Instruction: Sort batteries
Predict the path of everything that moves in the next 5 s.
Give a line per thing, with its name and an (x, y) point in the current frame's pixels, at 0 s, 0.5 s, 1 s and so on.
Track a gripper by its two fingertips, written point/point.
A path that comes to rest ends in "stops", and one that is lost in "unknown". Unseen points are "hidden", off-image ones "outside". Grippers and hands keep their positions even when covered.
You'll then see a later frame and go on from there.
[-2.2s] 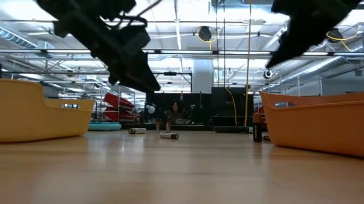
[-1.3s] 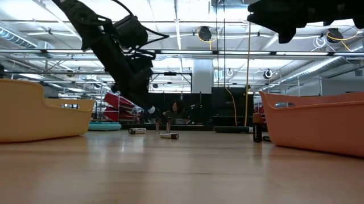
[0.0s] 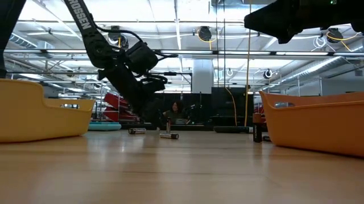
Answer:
slim copper-top battery: (158, 123) (123, 67) hidden hidden hidden hidden hidden hidden hidden hidden hidden
silver and black battery: (137, 131) (137, 131) (137, 131) (137, 131) (137, 131) (137, 131) (138, 131) (141, 117) (76, 83) hidden hidden
robot's left gripper: (161, 125)/(162, 125) (133, 68)/(134, 67) (56, 87)/(58, 82) (118, 92)/(124, 89) (137, 116)/(144, 116) (135, 122)/(141, 123) (135, 131)/(141, 132) (140, 130)/(141, 131) (93, 72)/(93, 70) (10, 76)/(8, 75) (13, 102)/(13, 102)
robot's right gripper: (244, 18)/(245, 24) (243, 21)/(244, 26) (239, 22)/(239, 26) (238, 23)/(239, 28) (238, 28)/(239, 32) (238, 29)/(239, 34) (238, 30)/(239, 35) (238, 30)/(239, 34) (239, 34)/(239, 39) (240, 35)/(240, 41) (224, 52)/(226, 57)

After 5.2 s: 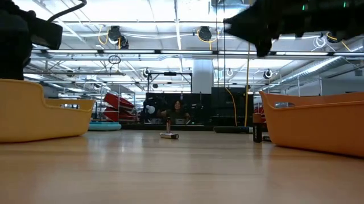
slim copper-top battery: (168, 126) (168, 126) (168, 126) (168, 126) (168, 126) (168, 126) (168, 126) (168, 126) (168, 126) (130, 98) (79, 61)
robot's left gripper: (23, 100)/(23, 99) (37, 101)/(38, 100) (39, 103)/(45, 101) (80, 87)/(87, 85) (139, 98)/(148, 97) (156, 114)/(166, 115) (156, 125)/(171, 129) (168, 126)/(181, 129) (172, 130)/(180, 133) (161, 110)/(162, 110) (72, 69)/(73, 68)
robot's right gripper: (223, 21)/(224, 29) (243, 24)/(242, 28) (244, 27)/(244, 32) (242, 30)/(242, 34) (244, 29)/(243, 34) (244, 30)/(243, 35) (244, 30)/(243, 35) (244, 31)/(243, 35) (244, 31)/(244, 36) (247, 34)/(246, 38) (247, 26)/(246, 31)

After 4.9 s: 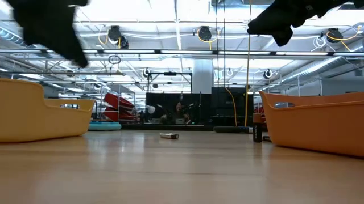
silver and black battery: (169, 136) (169, 136) (169, 136) (169, 136) (169, 136) (169, 136) (169, 136) (163, 130) (143, 99) (55, 75) hidden
robot's left gripper: (91, 66)/(92, 65) (49, 76)/(50, 76) (68, 73)/(80, 65) (148, 93)/(161, 89) (171, 112)/(182, 112) (168, 128)/(167, 132) (165, 129)/(161, 135) (171, 147)/(170, 147) (148, 102)/(148, 102) (65, 76)/(65, 75) (99, 37)/(103, 29)
robot's right gripper: (248, 25)/(247, 29) (244, 29)/(243, 33) outside outside outside outside outside outside outside outside outside

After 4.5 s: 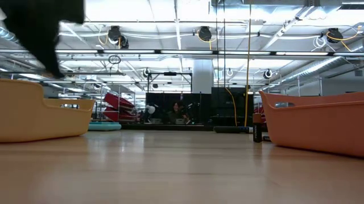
black and copper Duracell battery: (257, 127) (257, 127) (257, 127) (257, 127) (257, 127) (257, 127) (257, 127) (257, 127) (256, 127) (251, 125) (247, 124)
slim black battery: (271, 139) (271, 139) (271, 139) (271, 139) (271, 139) (271, 139) (271, 139) (271, 139) (268, 139) (262, 138) (257, 138)
robot's left gripper: (65, 76)/(65, 75) (99, 37)/(103, 29) (108, 35)/(112, 35) (118, 25)/(112, 12) (114, 18)/(104, 3) (116, 23)/(105, 9) (111, 16)/outside (111, 21)/(93, 4) (111, 22)/(93, 5) stops
robot's right gripper: outside outside (251, 44)/(252, 48) (246, 73)/(246, 77) (245, 109)/(246, 112) (247, 121)/(249, 123) (255, 125)/(257, 127) (270, 131)/(270, 131) (277, 136)/(275, 134) (276, 135)/(276, 135) (256, 129)/(256, 129)

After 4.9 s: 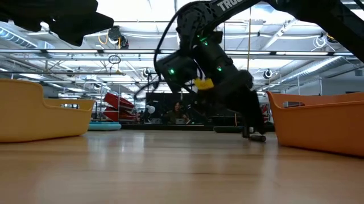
slim black battery: (257, 138) (255, 138) (257, 138) (263, 138) (268, 138) (273, 138) stops
robot's left gripper: (112, 22)/(95, 6) (117, 32)/(104, 13) (144, 18)/outside (149, 30)/(149, 10) (153, 31)/(158, 10) outside outside outside outside stops
robot's right gripper: (266, 132)/(266, 132) (239, 68)/(239, 69) (359, 17)/(348, 29) (274, 59)/(278, 65) (278, 90)/(281, 95) (290, 102)/(294, 106) (271, 110)/(278, 114) (276, 121)/(284, 122) (277, 120)/(286, 122) (270, 122)/(280, 124) (263, 127)/(272, 128)

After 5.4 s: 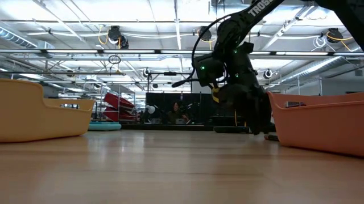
orange plastic bin: (328, 124) (328, 124) (328, 124) (328, 124) (328, 124) (328, 124) (328, 124) (328, 124) (328, 124) (328, 124) (320, 124)
robot's right gripper: (258, 135)/(267, 134) (265, 143)/(273, 141) (277, 141)/(281, 140) (279, 140)/(279, 140) (247, 100)/(247, 100) (272, 99)/(274, 101) (276, 105)/(272, 106) (289, 86)/(285, 87) (284, 63)/(272, 68) (293, 113)/(272, 110) (248, 103)/(240, 103)

